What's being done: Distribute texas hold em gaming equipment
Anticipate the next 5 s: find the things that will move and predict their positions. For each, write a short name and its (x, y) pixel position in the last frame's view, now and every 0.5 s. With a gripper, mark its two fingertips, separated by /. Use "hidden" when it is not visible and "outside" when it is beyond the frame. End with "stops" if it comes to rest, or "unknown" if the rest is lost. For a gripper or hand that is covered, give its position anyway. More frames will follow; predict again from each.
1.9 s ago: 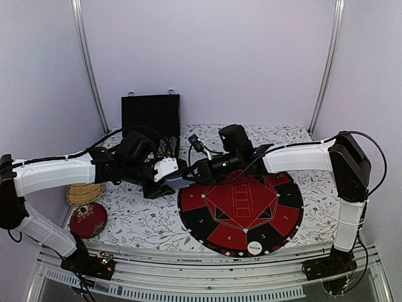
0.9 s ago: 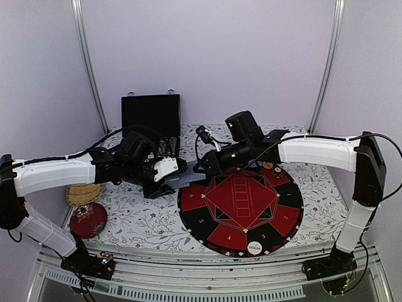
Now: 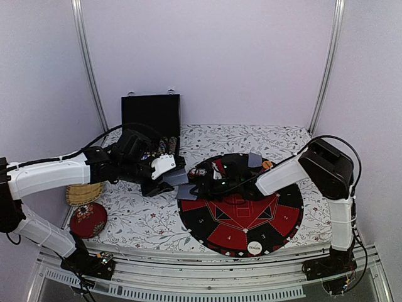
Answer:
blue-backed playing card: (188, 192) (180, 190) stops
blue-backed playing card: (175, 176) (175, 176) (175, 176) (175, 176) (176, 177) (178, 177) (182, 175) (215, 160) (255, 142) (258, 149) (256, 155)
robot's right gripper: (191, 191)/(191, 191) (182, 189)/(184, 191) (183, 171)/(199, 178) (196, 167)/(205, 160) (177, 173)/(183, 169) (178, 175)/(184, 172) (186, 170)/(188, 169) (201, 162)/(201, 162) (260, 140)/(260, 140) (263, 144)/(263, 144) (261, 151)/(261, 151)

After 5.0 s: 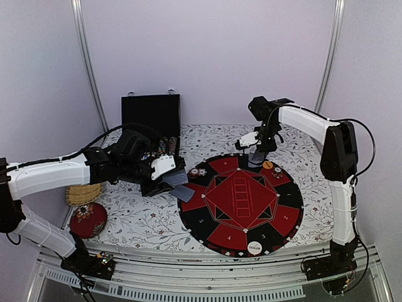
robot's right gripper: (262, 150)/(262, 150) (258, 154)/(258, 154) (257, 156)/(257, 156) (259, 152)/(259, 152) (258, 155)/(258, 153) (261, 158)/(259, 147) (257, 129)/(264, 119) (262, 155)/(268, 154) (261, 165)/(266, 164) (260, 167)/(264, 168) (257, 168)/(263, 168)

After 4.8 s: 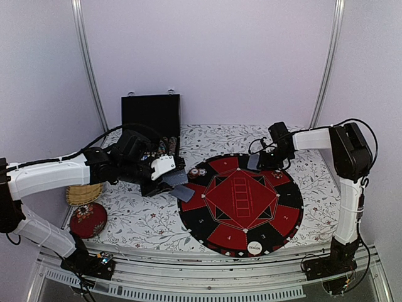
robot's right gripper: (257, 168)/(262, 168) (256, 165)/(262, 165) (247, 172)/(247, 171) (250, 167)/(250, 167) (235, 159)/(241, 158) (189, 157)/(193, 155) (174, 175)/(179, 172) (177, 172)/(181, 170) (183, 171)/(184, 171) (186, 171)/(187, 171) (187, 173)/(189, 172)

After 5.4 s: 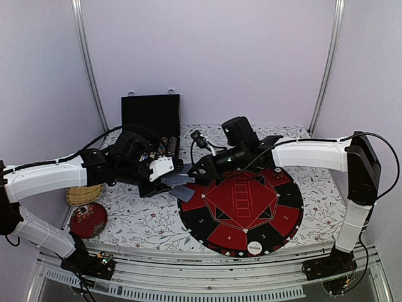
blue-backed playing card: (183, 172) (190, 166) (202, 174) (187, 186) (178, 192) stops
robot's right gripper: (190, 173)/(190, 173) (199, 165)/(199, 165) (209, 179)/(209, 179) (182, 190)/(182, 190) (182, 195)/(182, 195) (182, 194)/(187, 202) (189, 173)/(204, 185) (210, 142)/(224, 132) (175, 168)/(183, 160) (172, 172)/(180, 166) (181, 167)/(186, 163)

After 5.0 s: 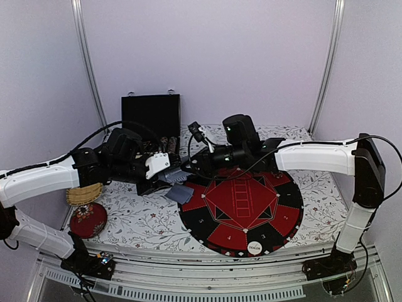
blue-backed court card: (178, 172) (189, 160) (225, 145) (268, 192) (255, 212) (246, 216) (246, 216) (248, 216) (245, 215) stops
robot's right gripper: (181, 168)/(186, 164) (191, 160)/(191, 159) (232, 144)/(232, 144) (281, 190)/(281, 190) (258, 217)/(258, 217) (237, 216)/(237, 216) (243, 215)/(243, 215) (238, 215)/(241, 215) (230, 209)/(244, 211) (201, 169)/(215, 172) (169, 170)/(177, 166)

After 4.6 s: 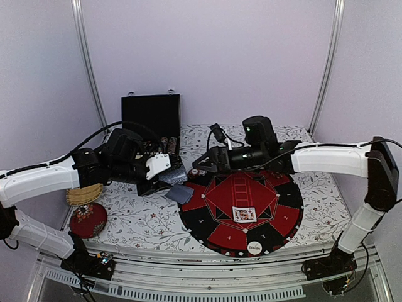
blue-backed court card: (173, 174) (174, 175) (177, 174) (187, 169) (213, 166) (269, 185) (259, 197) (247, 198) (246, 200) stops
robot's right gripper: (192, 167)/(203, 169) (168, 172)/(176, 168) (178, 169)/(183, 166) (188, 166)/(190, 165) (219, 153)/(219, 153) (274, 186)/(274, 186) (250, 198)/(250, 198) (241, 197)/(241, 197) (242, 200)/(242, 200) (241, 201)/(241, 201) (238, 203)/(239, 203)

